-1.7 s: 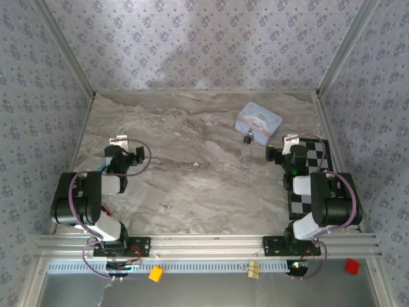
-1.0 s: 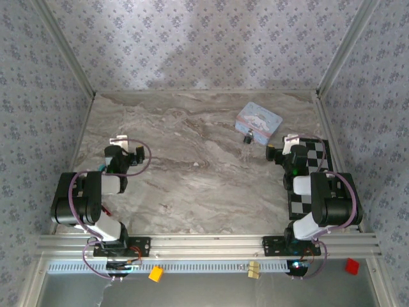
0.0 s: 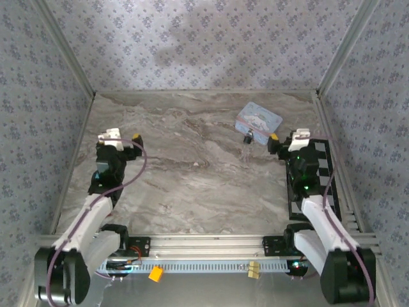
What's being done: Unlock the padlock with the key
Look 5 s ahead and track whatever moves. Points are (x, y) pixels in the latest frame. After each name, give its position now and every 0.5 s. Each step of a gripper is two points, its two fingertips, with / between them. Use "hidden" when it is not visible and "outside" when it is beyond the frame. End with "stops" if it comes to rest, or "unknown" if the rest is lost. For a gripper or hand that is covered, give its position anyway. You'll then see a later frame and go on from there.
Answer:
small metal key: (165, 207) (165, 207) (165, 207) (165, 207) (165, 207) hidden hidden hidden hidden (202, 142) (205, 140)
robot's left gripper: (110, 139)/(135, 135) (101, 166)/(121, 152) (129, 190)/(148, 177) (153, 210)/(164, 199) (159, 207)/(166, 199) (160, 207)/(165, 202) (160, 207)/(163, 204) (163, 204)/(163, 203) (184, 153)/(185, 153) (202, 135)/(203, 136) (201, 135)/(202, 135)
robot's right gripper: (275, 134)/(299, 135) (287, 138)/(306, 148) (239, 161)/(261, 162) (230, 165)/(253, 165) (227, 168)/(250, 167) (227, 168)/(250, 168) (227, 168)/(250, 168) (227, 169)/(250, 169) (219, 162)/(240, 164) (210, 156)/(223, 152) (210, 150)/(215, 144)

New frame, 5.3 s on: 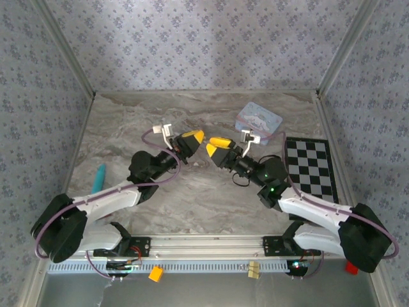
small metal key: (205, 138) (205, 137) (206, 136) (206, 136) (206, 136) (207, 137) (208, 143) (209, 154) (205, 161) stops
robot's left gripper: (202, 132)/(202, 132) (204, 133)/(204, 133) (204, 133)/(205, 133) (203, 132)/(204, 132) (204, 132)/(204, 132) (205, 133)/(205, 133) (188, 130)/(198, 135) (189, 145)/(196, 156) (198, 155)/(200, 163) (201, 158)/(202, 163) (202, 161)/(202, 162)
robot's right gripper: (208, 145)/(211, 140) (208, 142)/(209, 138) (206, 141)/(207, 139) (206, 140)/(206, 139) (206, 140)/(206, 139) (207, 140)/(207, 140) (212, 141)/(212, 141) (213, 160)/(213, 160) (209, 163)/(209, 163) stops

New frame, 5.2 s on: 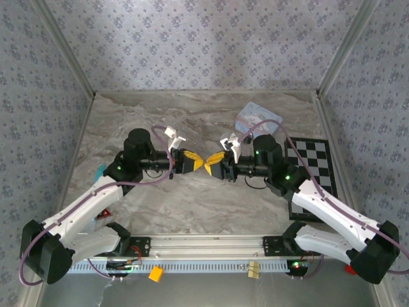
small metal key: (203, 162) (204, 162) (205, 163) (206, 163) (206, 162) (206, 162) (206, 162) (206, 162) (220, 161) (242, 159) (264, 157)
robot's left gripper: (202, 161)/(202, 162) (202, 160)/(202, 160) (205, 163)/(205, 163) (204, 161)/(204, 161) (204, 161)/(204, 161) (204, 160)/(204, 161) (205, 160)/(205, 160) (205, 160)/(205, 161) (181, 145)/(191, 158) (196, 137)/(211, 139) (230, 138)/(243, 141)
robot's right gripper: (206, 165)/(208, 161) (207, 167)/(211, 157) (204, 169)/(207, 160) (205, 169)/(207, 164) (207, 168)/(208, 165) (208, 166)/(208, 164) (208, 165)/(208, 163) (208, 164)/(208, 164) (219, 157)/(219, 157) (252, 153)/(252, 153) (267, 154)/(267, 154)

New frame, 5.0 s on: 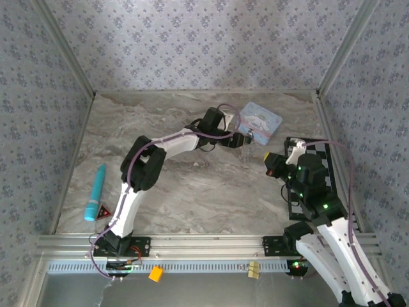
small metal key: (264, 157) (264, 160) (263, 163) (263, 163) (255, 162) (247, 163) (241, 164) (241, 164) (240, 165) (239, 166) (237, 169)
small black padlock: (248, 138) (248, 138) (248, 138) (244, 142) (209, 156) (196, 168) (200, 175) stops
light blue cartoon tin box: (258, 123) (258, 123) (259, 123) (255, 125) (219, 137) (200, 147) (197, 153) stops
robot's left gripper: (229, 138)/(242, 141) (244, 136)/(254, 138) (247, 137)/(253, 138) (246, 140)/(248, 140) (212, 152)/(214, 152) (191, 169)/(194, 169) (200, 174)/(205, 172) (199, 173)/(205, 172) (197, 171)/(201, 170) stops
robot's right gripper: (267, 154)/(267, 154) (266, 160)/(266, 160) (266, 160)/(266, 160) (266, 160)/(266, 160) (258, 161)/(259, 161) (246, 162)/(246, 162) (243, 161)/(244, 161) (243, 162)/(243, 162) (241, 163)/(241, 163) stops

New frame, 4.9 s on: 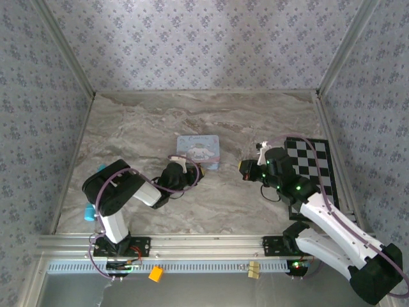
small metal key: (238, 167) (232, 177) (219, 184) (212, 183) (209, 181) (208, 178) (207, 176) (207, 175) stops
small black padlock: (199, 175) (200, 176) (201, 175) (201, 172) (201, 171) (202, 170) (202, 169) stops
robot's right gripper: (240, 164)/(240, 164) (235, 175)/(236, 175) (222, 186)/(222, 187) (214, 186)/(214, 186) (212, 183)/(212, 183) (210, 179)/(210, 179) (210, 177)/(210, 177) stops

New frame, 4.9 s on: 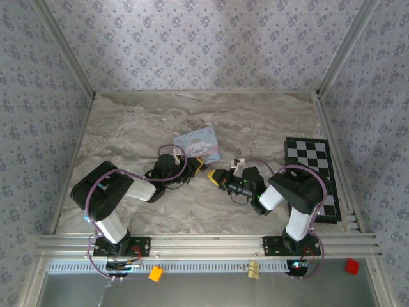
small metal key: (207, 172) (207, 171) (207, 169) (207, 167) (207, 166) (206, 165) (206, 164) stops
small black padlock: (203, 166) (203, 166) (203, 164) (202, 163) (202, 162) (201, 161) (201, 160) stops
robot's left gripper: (202, 164)/(202, 163) (202, 163)/(202, 162) (201, 162)/(202, 161) (201, 161)/(201, 160) (200, 160)/(201, 159) (199, 159)/(200, 158) (199, 159)/(199, 157) (199, 157)/(200, 156) (199, 156)/(200, 155) stops
robot's right gripper: (209, 174)/(209, 174) (209, 173)/(209, 173) (210, 171)/(210, 171) (209, 170)/(209, 170) (209, 168)/(209, 168) (207, 167)/(207, 167) (207, 167)/(207, 167) (208, 164)/(208, 165) (207, 164)/(207, 164) stops

